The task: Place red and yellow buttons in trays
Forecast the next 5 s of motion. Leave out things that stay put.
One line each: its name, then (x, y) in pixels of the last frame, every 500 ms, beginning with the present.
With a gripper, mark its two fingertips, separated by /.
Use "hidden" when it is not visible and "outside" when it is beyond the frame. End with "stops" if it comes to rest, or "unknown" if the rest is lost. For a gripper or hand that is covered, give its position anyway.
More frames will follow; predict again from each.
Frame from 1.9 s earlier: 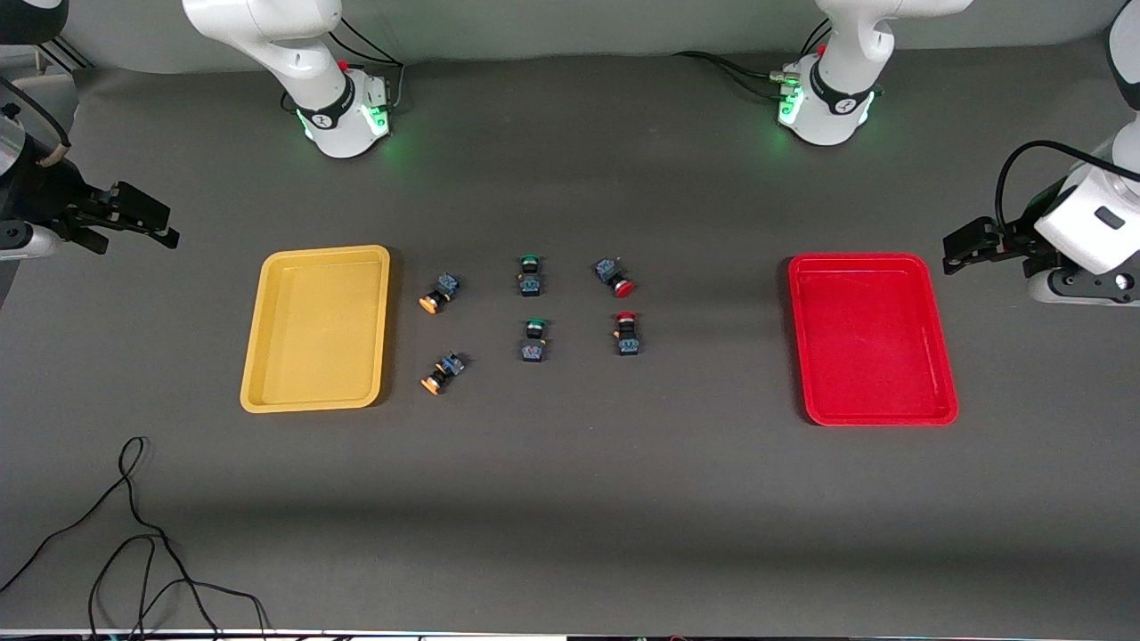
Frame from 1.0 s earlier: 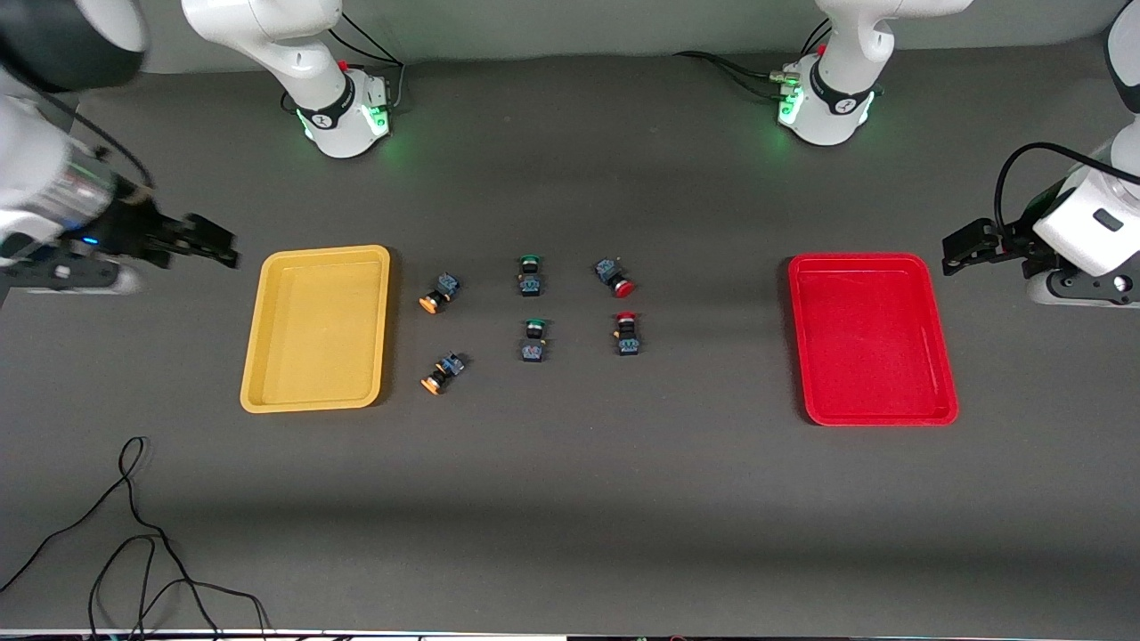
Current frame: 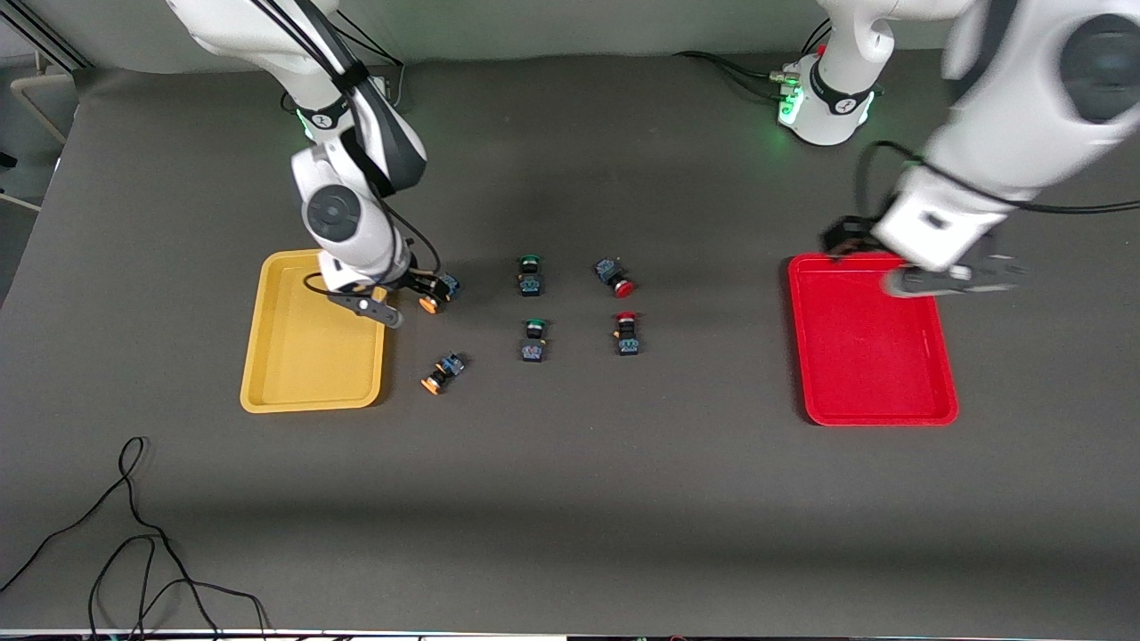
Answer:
yellow push button: (438, 294) (438, 294) (438, 294) (416, 289) (336, 283) (316, 282) (324, 285) (328, 287) (328, 287) (328, 287) hidden
red push button: (613, 276) (613, 276) (613, 276) hidden hidden hidden hidden hidden hidden (839, 347) (839, 347)
robot's left gripper: (835, 259)/(903, 252) (655, 235)/(709, 212) (596, 251)/(641, 224) (601, 295)/(639, 271) (602, 297)/(629, 278) (605, 296)/(617, 287) (637, 283)/(654, 277) (795, 306)/(815, 305) (844, 350)/(862, 350) (830, 362)/(861, 363) (854, 336)/(913, 336)
robot's right gripper: (394, 278)/(436, 296) (415, 284)/(453, 302) (430, 290)/(447, 299) (420, 282)/(437, 291) (320, 283)/(336, 295) (305, 280)/(319, 291) (320, 283)/(334, 294) (303, 285)/(335, 310) (277, 308)/(314, 337) (351, 347)/(391, 378) (421, 366)/(457, 395)

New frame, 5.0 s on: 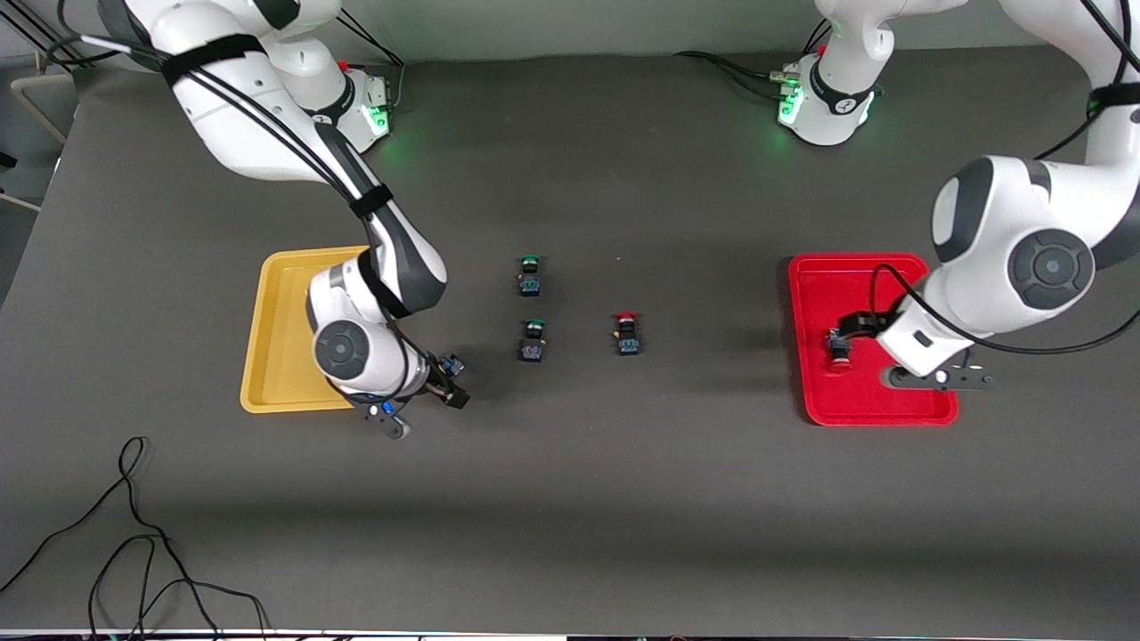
yellow push button: (444, 372) (443, 372) (434, 372) (369, 364) (336, 352) stops
red push button: (627, 333) (627, 333) hidden hidden hidden hidden (819, 326) (928, 344) (913, 347) (903, 349) (903, 349)
robot's left gripper: (851, 335)/(910, 335) (687, 320)/(743, 318) (598, 326)/(647, 324) (601, 347)/(638, 344) (611, 356)/(632, 353) (624, 344)/(647, 339) (811, 346)/(836, 344) (914, 358)/(937, 358) (892, 360)/(925, 363) (953, 335)/(1016, 337) (993, 273)/(1065, 276)
robot's right gripper: (423, 366)/(458, 394) (426, 357)/(461, 384) (429, 369)/(441, 379) (369, 365)/(382, 377) (307, 353)/(319, 364) (321, 345)/(332, 354) (323, 347)/(334, 356) (323, 347)/(334, 356) (315, 347)/(339, 367) (279, 346)/(314, 374) (214, 315)/(265, 327)

